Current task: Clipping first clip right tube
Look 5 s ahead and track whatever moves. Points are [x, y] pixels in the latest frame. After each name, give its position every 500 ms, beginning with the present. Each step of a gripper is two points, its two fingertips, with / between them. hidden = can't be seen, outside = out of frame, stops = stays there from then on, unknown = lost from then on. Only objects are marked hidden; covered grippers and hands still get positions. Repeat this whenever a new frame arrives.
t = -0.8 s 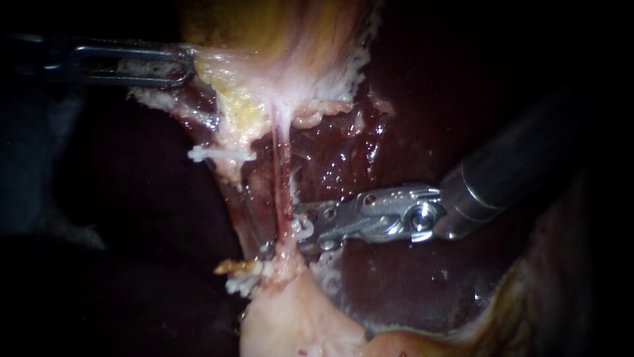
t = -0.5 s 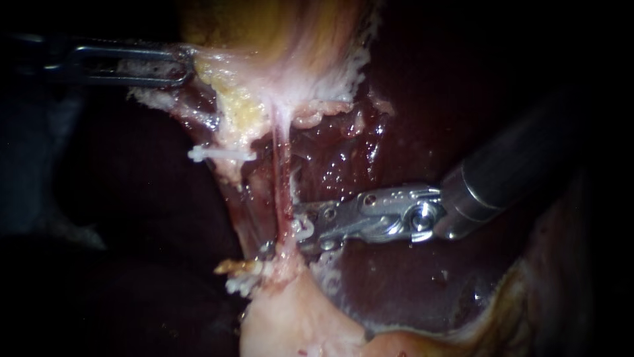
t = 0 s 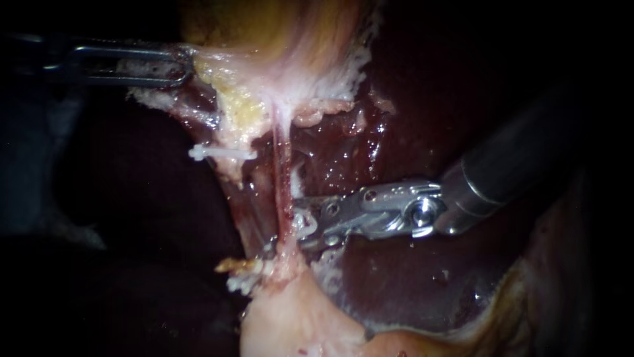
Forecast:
white surgical clip: [294, 225] [322, 211] [324, 223] [326, 235] [326, 245] [308, 247] [284, 256] [273, 263] [271, 281] stops
thin red tissue tube: [284, 195] [287, 195] [287, 196] [287, 196] [286, 196] [285, 196] [282, 196] [278, 198] [276, 209] stops
right gripper: [272, 206]/[266, 249] [288, 192]/[286, 244] [290, 205]/[291, 257] [292, 218]/[295, 270] [292, 229]/[295, 281] [276, 232]/[278, 282] [252, 241]/[254, 291] [240, 249]/[242, 296] [234, 265]/[237, 315] [234, 274]/[237, 314] [235, 280]/[238, 307]

